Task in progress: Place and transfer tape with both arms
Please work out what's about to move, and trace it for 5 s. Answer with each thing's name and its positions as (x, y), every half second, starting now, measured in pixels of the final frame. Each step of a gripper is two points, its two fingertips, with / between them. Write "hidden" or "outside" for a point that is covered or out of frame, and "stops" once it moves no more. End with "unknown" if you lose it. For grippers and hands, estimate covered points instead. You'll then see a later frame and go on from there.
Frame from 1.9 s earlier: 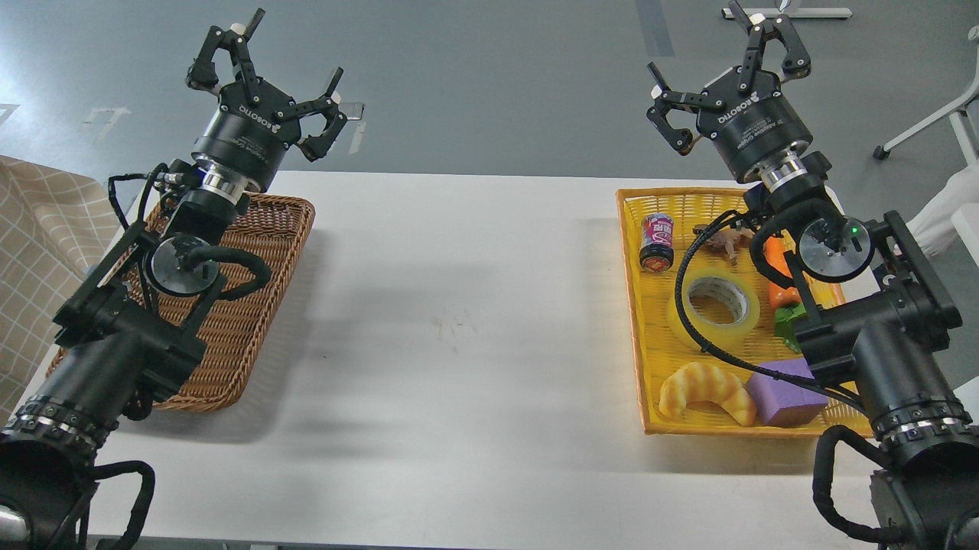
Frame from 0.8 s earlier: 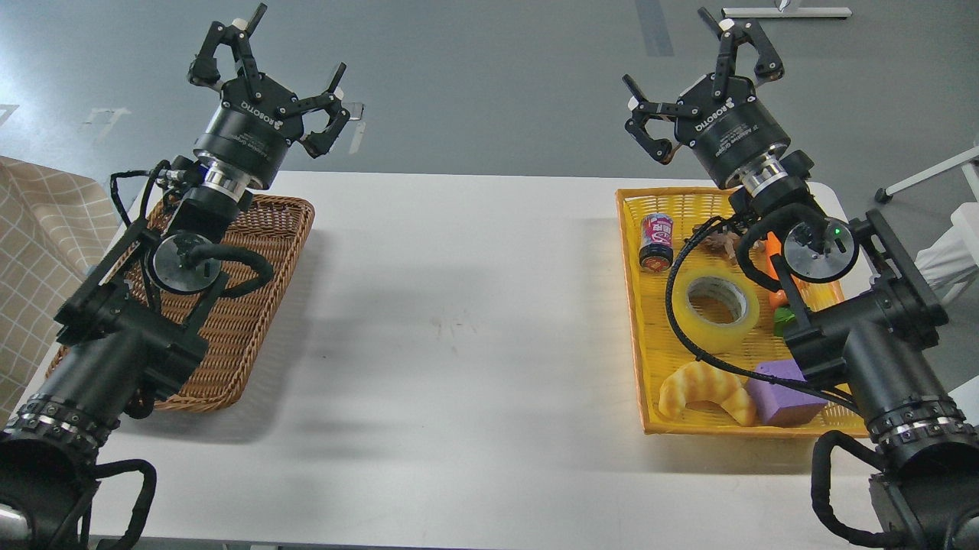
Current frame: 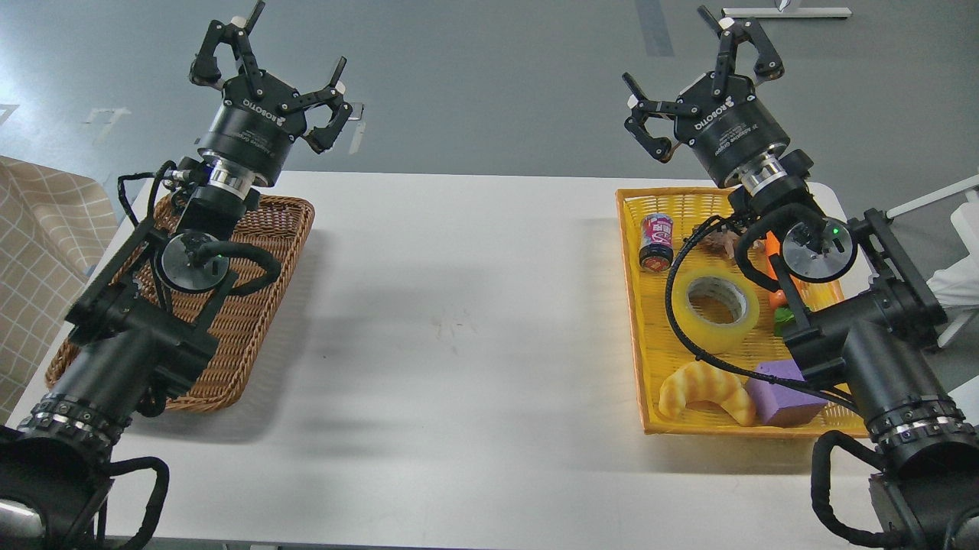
robot's right gripper: (702, 10)/(632, 69) (702, 8)/(631, 67) (699, 5)/(628, 66) (627, 54)/(582, 125) (605, 85)/(605, 155) (658, 118)/(695, 156) (742, 168)/(790, 195) (755, 233)/(815, 236) (742, 254)/(801, 251) (729, 287)/(781, 283) (722, 296)/(771, 292)

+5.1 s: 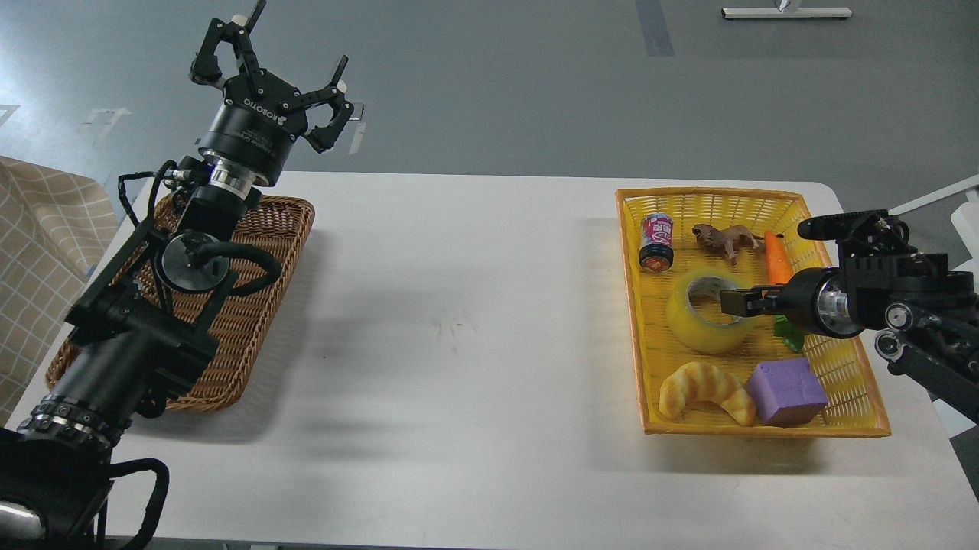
yellow tape roll: (711, 310) (711, 310) (704, 275) (686, 192) (554, 183) (490, 239) (498, 266) (490, 291) (493, 304) (497, 311) (500, 319)
robot's right gripper: (722, 299)/(768, 295) (725, 302)/(743, 301) (730, 287)/(730, 287) (712, 176)/(712, 176) (574, 170)/(574, 170) (514, 227)/(514, 227) (525, 242)/(525, 242) (508, 268)/(508, 268) (514, 288)/(514, 288) (515, 297)/(523, 294) (505, 309)/(541, 293)

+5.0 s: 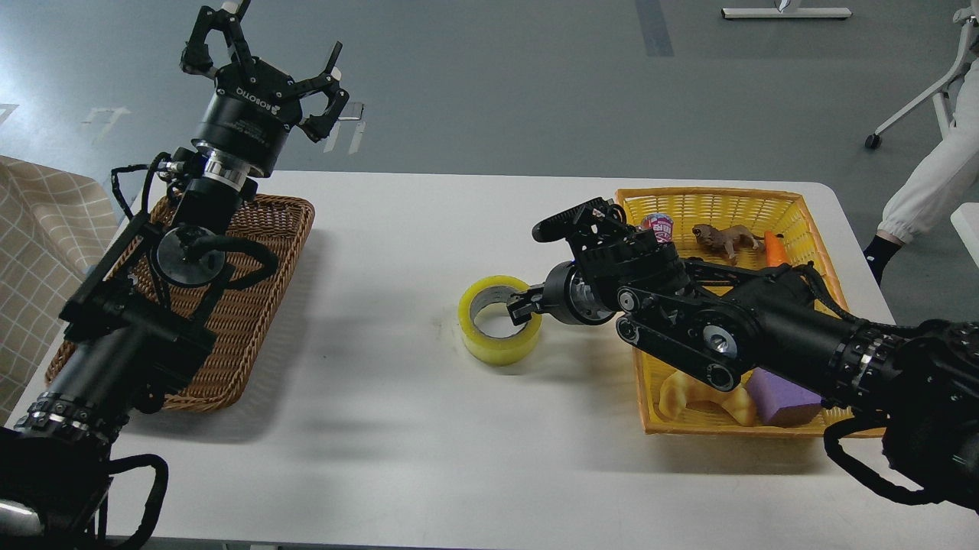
robot's left gripper: outside/(330, 42) outside/(323, 43) outside/(326, 49) (239, 3)/(316, 55) (219, 3)/(298, 55) outside/(302, 59) (395, 56)/(388, 105) (471, 200)/(423, 200) (491, 260)/(438, 235) (519, 276)/(466, 248) (510, 311)/(468, 286)
robot's right gripper: (505, 309)/(539, 294) (473, 284)/(526, 264) (510, 142)/(564, 151) outside/(724, 39) outside/(768, 20) outside/(783, 46) (887, 54)/(790, 93) (911, 91)/(815, 125) (909, 98)/(813, 132) (904, 106)/(811, 139) (902, 112)/(809, 144)

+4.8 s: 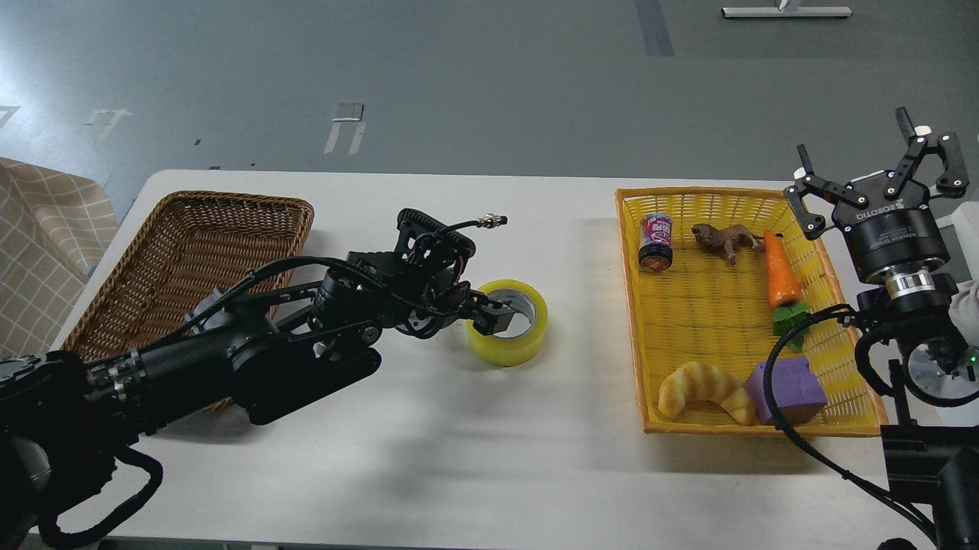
yellow tape roll: (506, 322) (507, 323) (485, 287) (446, 226) (309, 190) (224, 222) (200, 258) (197, 279) (194, 299) stops
robot's left gripper: (507, 303)/(459, 276) (486, 299)/(486, 299) (487, 287)/(487, 287) (415, 198)/(415, 198) (259, 155)/(259, 155) (181, 209)/(181, 209) (159, 268)/(159, 268) (156, 286)/(156, 286) (181, 279)/(119, 280) (187, 89)/(139, 118) outside
robot's right gripper: (903, 110)/(810, 143) (901, 116)/(809, 148) (900, 117)/(808, 149) (899, 118)/(807, 150) (890, 117)/(800, 149) (873, 117)/(784, 148) (871, 118)/(782, 150) (871, 121)/(783, 152) (874, 118)/(785, 150) (893, 101)/(799, 135) outside

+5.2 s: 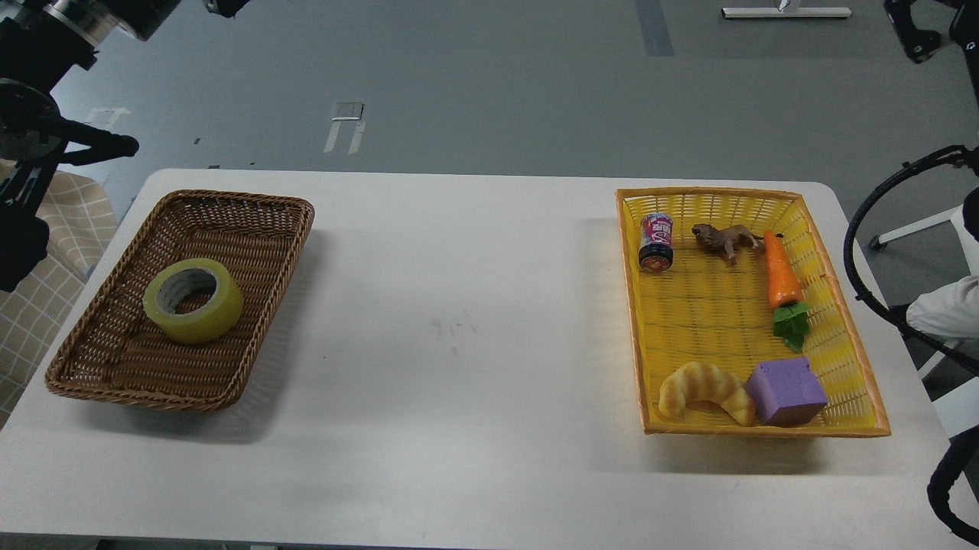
robot's right gripper: outside outside outside outside outside outside outside/(656, 18) outside/(606, 70) (599, 16)/(595, 99) stops

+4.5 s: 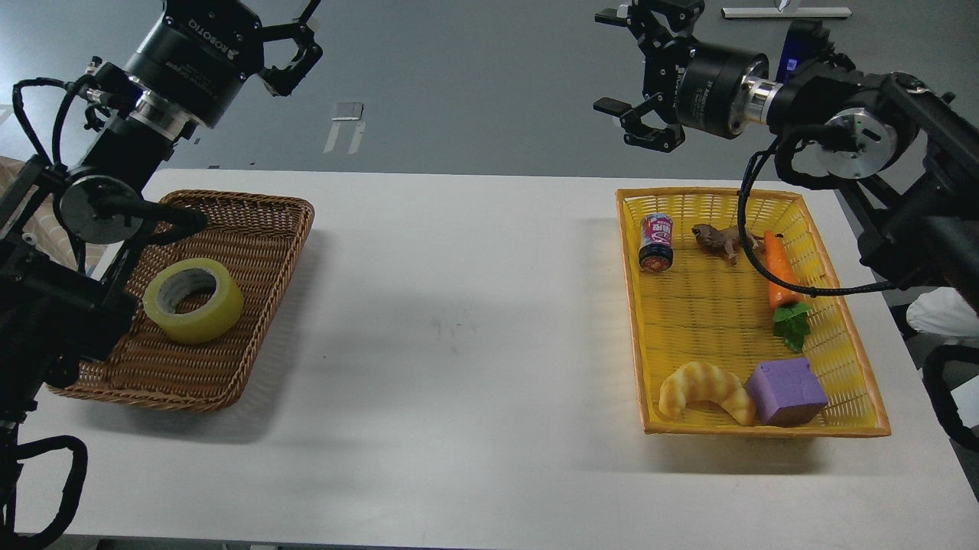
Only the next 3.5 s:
robot's left gripper: outside outside outside/(327, 1) outside/(345, 20) outside/(353, 25) stops
robot's right gripper: (600, 15)/(596, 98) (601, 15)/(596, 97) (600, 17)/(596, 99) (600, 17)/(596, 99) (600, 9)/(595, 93) (603, 2)/(596, 87) outside/(618, 55) outside/(618, 55)

